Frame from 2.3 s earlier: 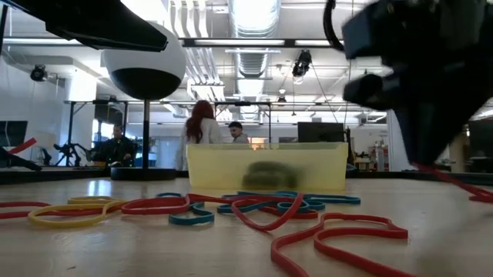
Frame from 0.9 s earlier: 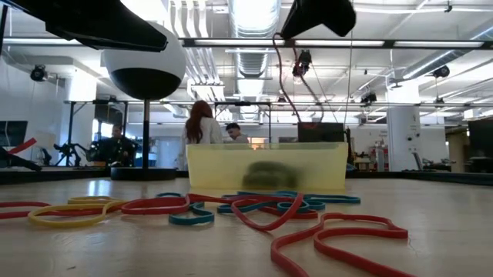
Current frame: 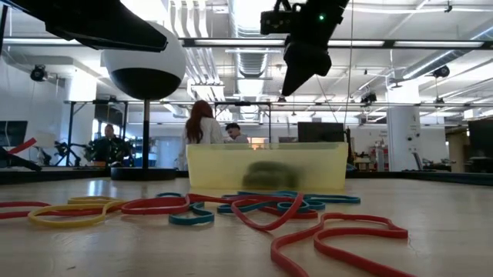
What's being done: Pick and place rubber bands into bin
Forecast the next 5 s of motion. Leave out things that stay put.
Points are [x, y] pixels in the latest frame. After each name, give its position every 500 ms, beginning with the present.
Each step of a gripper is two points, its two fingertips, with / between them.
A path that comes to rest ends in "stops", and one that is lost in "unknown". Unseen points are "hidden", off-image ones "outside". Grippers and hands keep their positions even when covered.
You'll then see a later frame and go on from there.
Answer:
red rubber band: [193, 203] [193, 203] [193, 203] [193, 203] [193, 203] [193, 203] [193, 203] [199, 192] [218, 149] [229, 97] [243, 95]
red rubber band: [77, 208] [77, 208] [77, 208] [77, 208] [77, 208] [77, 208] [78, 208] [85, 207] [89, 205] stops
robot's left gripper: [166, 47]/[164, 43] [150, 57]/[139, 50] [132, 79]/[116, 68] [156, 149]/[149, 150] [169, 179]/[165, 181] [160, 195]/[156, 198] [149, 206]/[146, 208] [166, 182]/[166, 182] [200, 89]/[200, 89] [216, 32]/[216, 32] [235, 41]/[235, 41]
robot's right gripper: [285, 96]/[285, 95] [287, 95]/[284, 92] [359, 96]/[342, 93] [381, 108]/[369, 105] [398, 87]/[389, 85] [398, 80]/[389, 79] stops

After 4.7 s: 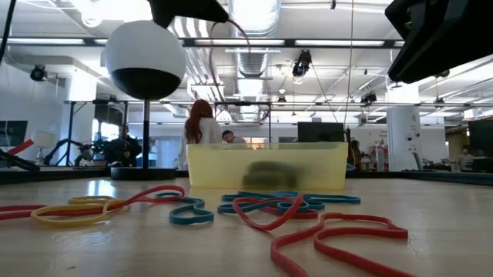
red rubber band: [231, 75] [251, 109] [264, 158] [266, 168] stops
red rubber band: [89, 204] [89, 204] [89, 204] [89, 204] [89, 204] [89, 204] [112, 195] [141, 185] [192, 120] [230, 72] [233, 117]
yellow rubber band: [80, 211] [80, 211] [80, 211] [80, 211] [80, 211] [80, 211] [99, 205] [123, 198] [142, 196] [146, 199] [146, 199]
robot's left gripper: [224, 20]/[224, 20] [241, 59]/[241, 59] [245, 79]/[247, 82] [229, 97]/[228, 100] [162, 128]/[153, 127] [161, 179]/[150, 182] [164, 195]/[153, 199] [172, 187]/[172, 188] [222, 70]/[222, 70] [228, 13]/[228, 13] [240, 75]/[240, 75]

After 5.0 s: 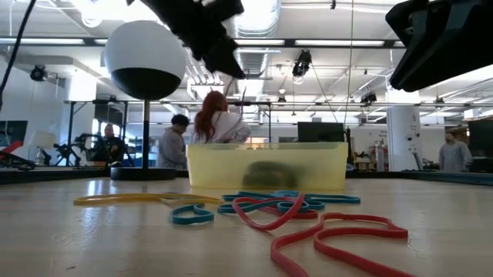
red rubber band: [233, 117] [255, 136] [264, 167] stops
yellow rubber band: [146, 199] [146, 199] [146, 199] [146, 199] [146, 199] [146, 198] [145, 197] [143, 196] [185, 152] [226, 107] [243, 116]
robot's left gripper: [240, 75]/[240, 75] [250, 105]/[250, 105] [254, 105]/[258, 109] [208, 113]/[206, 113] [168, 138]/[160, 138] [145, 194]/[135, 199] [135, 203]/[132, 204] [143, 182]/[143, 182] [200, 95]/[200, 95] [240, 49]/[240, 49] [241, 72]/[241, 72]
robot's right gripper: [398, 90]/[392, 88] [398, 90]/[392, 88] [399, 90]/[392, 89] [403, 104]/[397, 102] [399, 99]/[393, 97] [400, 100]/[393, 98] [399, 99]/[393, 97] [398, 97]/[392, 95] stops

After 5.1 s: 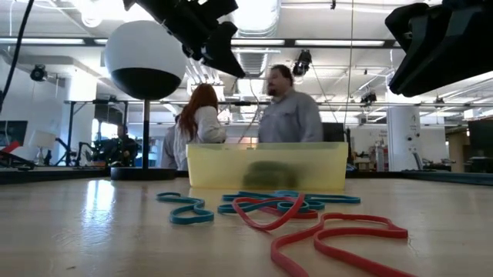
yellow rubber band: [245, 120] [263, 166] stops
teal rubber band: [187, 209] [187, 209] [187, 209] [187, 209] [187, 209] [187, 209] [187, 209] [178, 209] [174, 209] [181, 208] [190, 186]
robot's left gripper: [240, 74]/[240, 74] [238, 83]/[244, 84] [199, 117]/[189, 117] [179, 170]/[165, 175] [187, 175]/[178, 178] [182, 194]/[173, 198] [164, 225]/[157, 229] [133, 229]/[127, 231] [129, 233]/[128, 234] [153, 203]/[153, 203] [186, 145]/[186, 145]
robot's right gripper: [398, 95]/[391, 93] [398, 94]/[391, 93] [395, 90]/[389, 89] [389, 81]/[383, 80] stops

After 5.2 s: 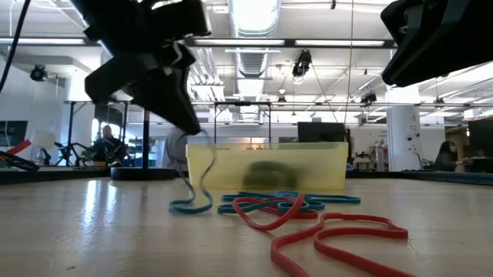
teal rubber band: [193, 175] [223, 148] [240, 106] [253, 118] [257, 146] [264, 165] stops
robot's left gripper: [195, 131]/[195, 131] [221, 96]/[221, 96] [229, 64]/[229, 64] [241, 79]/[241, 79] [243, 107]/[243, 107] [242, 106]/[245, 108] [246, 62]/[247, 63] [218, 83]/[211, 80] [208, 92]/[192, 86] [254, 169]/[240, 175] [278, 196]/[274, 201]
robot's right gripper: [391, 84]/[384, 83] [391, 84]/[384, 83] [391, 85]/[385, 84] [392, 88]/[386, 87] [393, 90]/[387, 89] [393, 90]/[386, 88] [378, 74]/[371, 72] [346, 59]/[339, 61] [350, 97]/[339, 98] [356, 122]/[346, 122] [377, 153]/[368, 152]

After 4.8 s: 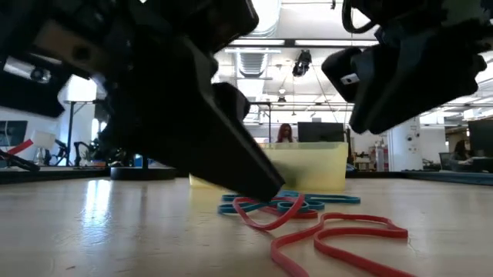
red rubber band: [273, 212] [275, 212] [277, 211] [277, 179] [254, 97] [258, 122] [265, 145] [267, 165] stops
teal rubber band: [271, 206] [271, 206] [271, 206] [271, 205] [306, 208] [313, 209] stops
robot's left gripper: [273, 189]/[265, 194] [291, 222]/[289, 227] [299, 219]/[298, 222] [301, 130]/[301, 130] [266, 28]/[266, 28] [263, 84]/[263, 84] [261, 108]/[262, 108] [247, 101]/[249, 101] [199, 82]/[197, 79] [173, 74]/[170, 72] [170, 78]/[167, 77]
robot's right gripper: [365, 131]/[355, 131] [376, 150]/[369, 148] [373, 147]/[366, 146] [374, 148]/[367, 147] [375, 149]/[367, 148] [375, 149]/[367, 147] [374, 149]/[366, 147] [364, 133]/[356, 133] [378, 65]/[362, 69] [314, 151]/[301, 147] [300, 196]/[287, 189]

